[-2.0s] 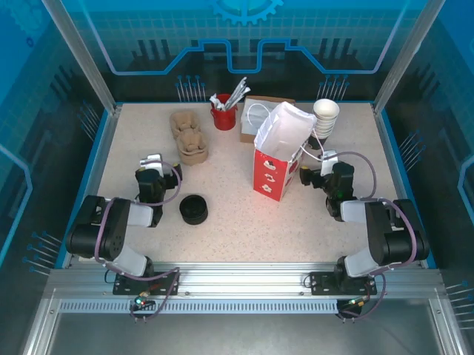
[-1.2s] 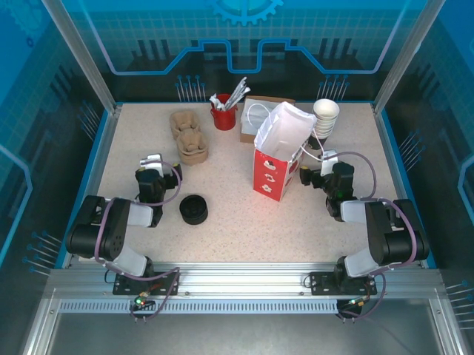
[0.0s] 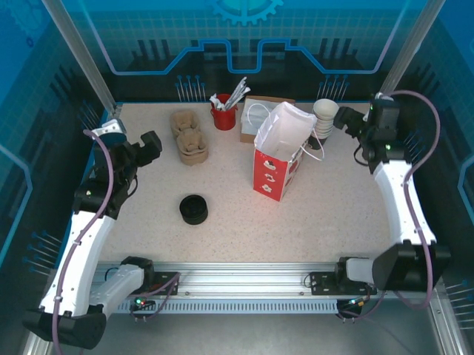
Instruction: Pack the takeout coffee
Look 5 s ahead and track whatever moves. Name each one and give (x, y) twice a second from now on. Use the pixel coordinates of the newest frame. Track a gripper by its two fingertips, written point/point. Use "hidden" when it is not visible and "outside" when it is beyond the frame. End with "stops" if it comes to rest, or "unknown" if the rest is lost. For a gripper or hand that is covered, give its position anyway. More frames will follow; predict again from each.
green paper cup: (324, 114) (324, 114) (324, 114) (325, 113) (326, 109) (330, 98) (347, 92) (344, 157) (311, 202) (275, 217) (241, 214)
robot's left gripper: (122, 149)/(150, 136) (131, 155)/(159, 144) (133, 156)/(161, 145) (133, 156)/(161, 145) (133, 156)/(161, 145) (132, 156)/(160, 145) (132, 158)/(160, 149) (144, 174)/(169, 166) (159, 198)/(182, 189) (159, 206)/(182, 196) (161, 213)/(184, 203)
robot's right gripper: (343, 115)/(370, 126) (337, 105)/(356, 114) (335, 107)/(347, 113) (336, 108)/(340, 110) (337, 109)/(338, 110) (341, 97)/(342, 98) (365, 88)/(366, 89) (364, 157)/(365, 158) (325, 201)/(326, 201) (288, 210)/(289, 210) (250, 207)/(251, 207)

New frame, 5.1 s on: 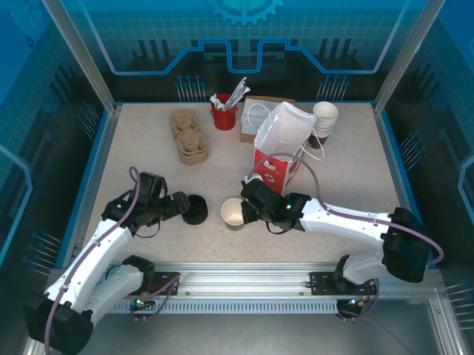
black cup lid: (193, 206) (193, 206) (193, 206) (193, 206) (193, 206) (193, 206) (196, 206) (196, 204) (193, 201) (189, 196) (194, 194)
robot's left gripper: (162, 213)/(184, 204) (164, 212)/(185, 204) (167, 213)/(182, 207) (170, 212)/(184, 207) (173, 211)/(184, 208) (178, 208)/(187, 206) (181, 206)/(186, 205) (181, 206)/(185, 206) (181, 204)/(183, 204) (176, 199)/(178, 199) (181, 195)/(183, 195)
robot's right gripper: (246, 205)/(247, 205) (242, 199)/(242, 199) (237, 198)/(246, 196) (236, 186)/(249, 182) (243, 192)/(256, 188) (249, 193)/(262, 189) (251, 194)/(264, 191) (252, 195)/(265, 192) (252, 196)/(265, 193) (243, 197)/(254, 195) (215, 190)/(227, 188)

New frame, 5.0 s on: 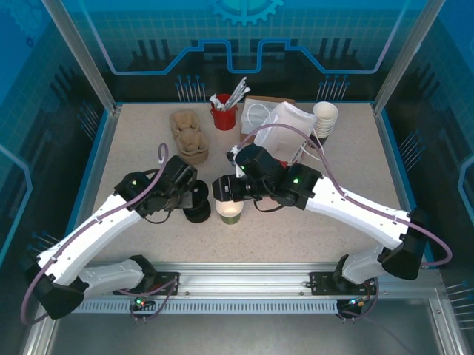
black cup lid: (194, 194) (199, 193) (203, 192) (220, 191) (269, 194) (285, 205) (283, 215) stops
robot's left gripper: (181, 195)/(183, 195) (188, 193)/(189, 193) (189, 193)/(191, 193) (192, 186)/(207, 190) (225, 183)/(236, 198) (260, 201)/(262, 219) (266, 207)/(267, 223) (266, 212)/(266, 227) (269, 215)/(268, 226) (270, 216)/(269, 224) (270, 216)/(270, 219)
robot's right gripper: (215, 190)/(227, 188) (209, 191)/(221, 190) (215, 191)/(217, 190) (228, 187)/(230, 187) (285, 192)/(286, 192) (298, 209)/(299, 209) (293, 216)/(295, 217) stops

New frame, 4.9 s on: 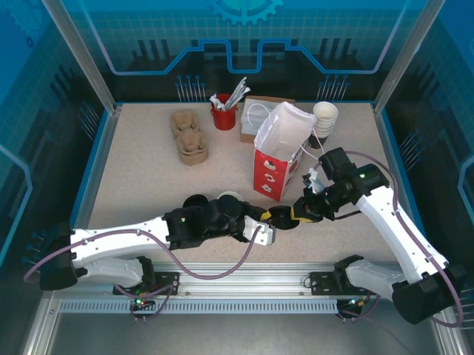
black cup lid: (283, 217) (282, 212) (270, 201) (244, 181) (249, 139) (256, 126) stops
robot's left gripper: (270, 217)/(269, 220) (270, 215)/(270, 217) (261, 204)/(261, 205) (230, 194)/(230, 194) (217, 194)/(218, 194) (211, 188)/(217, 190) (203, 175)/(215, 178) (204, 156)/(220, 160) (226, 133)/(240, 135) (240, 125)/(254, 127) (243, 121)/(260, 125)
robot's right gripper: (293, 217)/(294, 218) (291, 206)/(298, 210) (296, 194)/(304, 199) (294, 191)/(301, 194) (273, 195)/(280, 198) (280, 191)/(288, 193) (287, 185)/(295, 187) (300, 179)/(308, 180) (306, 169)/(314, 171) (314, 167)/(322, 170) (318, 166)/(326, 169)

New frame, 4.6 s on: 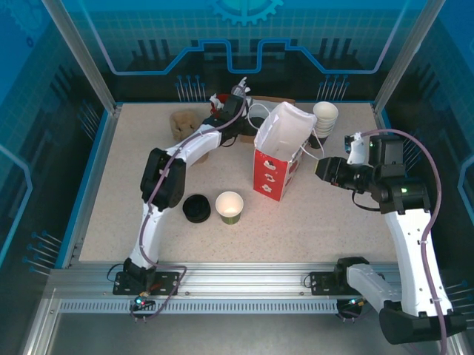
black cup lid: (256, 126) (256, 126) (256, 126) (256, 126) (256, 125) (258, 114) (242, 119) (220, 125) (204, 148) (220, 190) (228, 197)
robot's left gripper: (241, 123)/(256, 125) (245, 121)/(262, 125) (247, 121)/(265, 127) (249, 122)/(263, 127) (249, 123)/(264, 128) (247, 106)/(263, 111) (232, 114)/(248, 119) (206, 118)/(224, 121) (189, 142)/(209, 146) (211, 186)/(227, 196) (219, 188)/(235, 199)
robot's right gripper: (316, 167)/(324, 170) (319, 166)/(326, 169) (318, 168)/(325, 171) (318, 168)/(325, 171) (319, 167)/(325, 171) (318, 167)/(324, 171) (318, 166)/(324, 170) (317, 166)/(323, 170) (317, 167)/(323, 171) (301, 182)/(307, 185) (284, 197)/(291, 200)

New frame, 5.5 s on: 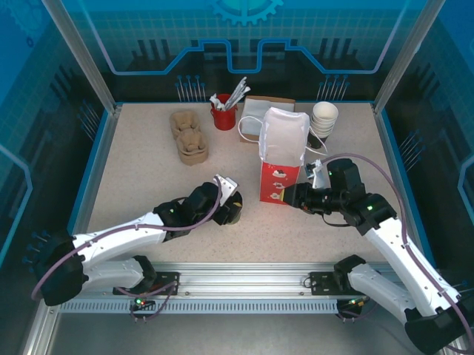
robot's left gripper: (222, 192)/(237, 204) (221, 191)/(238, 205) (220, 192)/(238, 207) (198, 178)/(221, 184) (201, 188)/(220, 189) (210, 195)/(226, 196) (213, 197)/(227, 198) (214, 198)/(227, 199) (216, 199)/(227, 200) stops
robot's right gripper: (281, 196)/(287, 199) (279, 196)/(285, 198) (277, 196)/(284, 199) (259, 205)/(266, 207) (244, 207)/(254, 210) (238, 205)/(251, 209) (235, 203)/(248, 207) (236, 203)/(248, 206) stops

